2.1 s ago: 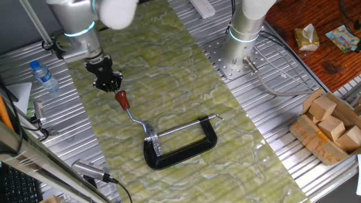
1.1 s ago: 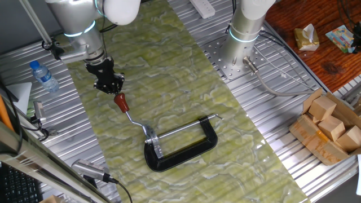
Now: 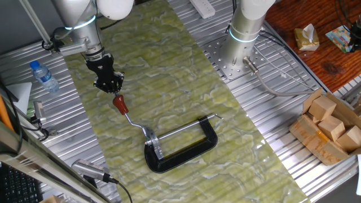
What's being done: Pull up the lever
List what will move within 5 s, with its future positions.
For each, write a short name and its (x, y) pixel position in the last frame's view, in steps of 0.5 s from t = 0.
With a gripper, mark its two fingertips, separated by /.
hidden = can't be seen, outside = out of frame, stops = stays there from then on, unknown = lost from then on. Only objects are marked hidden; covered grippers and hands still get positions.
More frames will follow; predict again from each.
robot gripper: (115, 97)/(117, 96) (115, 99)/(117, 98) (115, 101)/(118, 100) (115, 101)/(117, 100) (115, 101)/(117, 100) (114, 102)/(116, 100) (112, 102)/(114, 101) stops

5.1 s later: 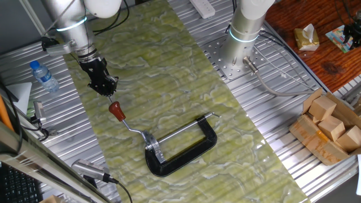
robot gripper: (110, 102)/(112, 101) (112, 104)/(113, 102) (112, 107)/(113, 105) (112, 109)/(113, 106) (112, 109)/(113, 107) (112, 109)/(113, 107) (113, 110)/(113, 108) (112, 111)/(113, 109) (112, 111)/(113, 109) (112, 112)/(113, 110) (110, 114)/(111, 111)

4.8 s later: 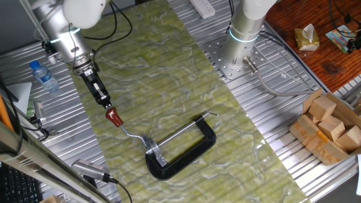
robot gripper: (111, 113)/(112, 111) (109, 114)/(110, 112) (109, 113)/(109, 111) (107, 111)/(108, 109) (104, 112)/(105, 110) (105, 116)/(106, 114) (108, 121)/(110, 119) (109, 125)/(113, 122) stops

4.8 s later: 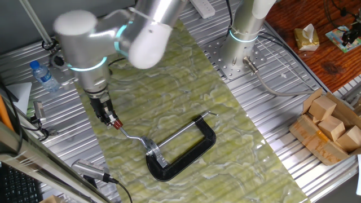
metal lever with red handle: (137, 139) (137, 137) (138, 133) stops
robot gripper: (109, 126)/(115, 123) (110, 126)/(114, 123) (112, 121)/(116, 118) (114, 117)/(118, 114) (112, 110)/(114, 108) (107, 101)/(109, 100) (108, 99)/(109, 98) (110, 101)/(111, 100) (113, 104)/(114, 102) stops

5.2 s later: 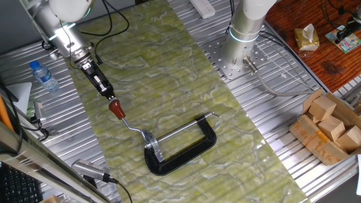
metal lever with red handle: (138, 131) (138, 131) (138, 131) (137, 133) (137, 133) (136, 135) (136, 137) (136, 138) (135, 140) stops
robot gripper: (115, 105)/(116, 103) (116, 105)/(117, 103) (115, 107)/(116, 105) (114, 108)/(115, 106) (115, 110)/(116, 107) (115, 111)/(116, 109) (111, 113)/(112, 111) (109, 115)/(110, 113) (107, 117)/(108, 114) (105, 116)/(107, 113) (104, 114)/(105, 112)

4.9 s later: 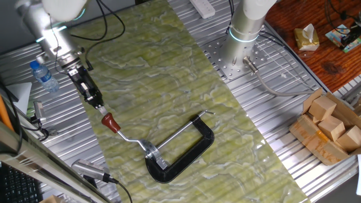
robot gripper: (104, 114)/(105, 112) (102, 113)/(104, 110) (103, 111)/(105, 109) (103, 108)/(106, 106) (101, 107)/(106, 105) (99, 109)/(104, 106) (97, 112)/(102, 109) (97, 113)/(102, 110) (97, 113)/(102, 109) (94, 118)/(99, 115) (89, 125)/(94, 121)

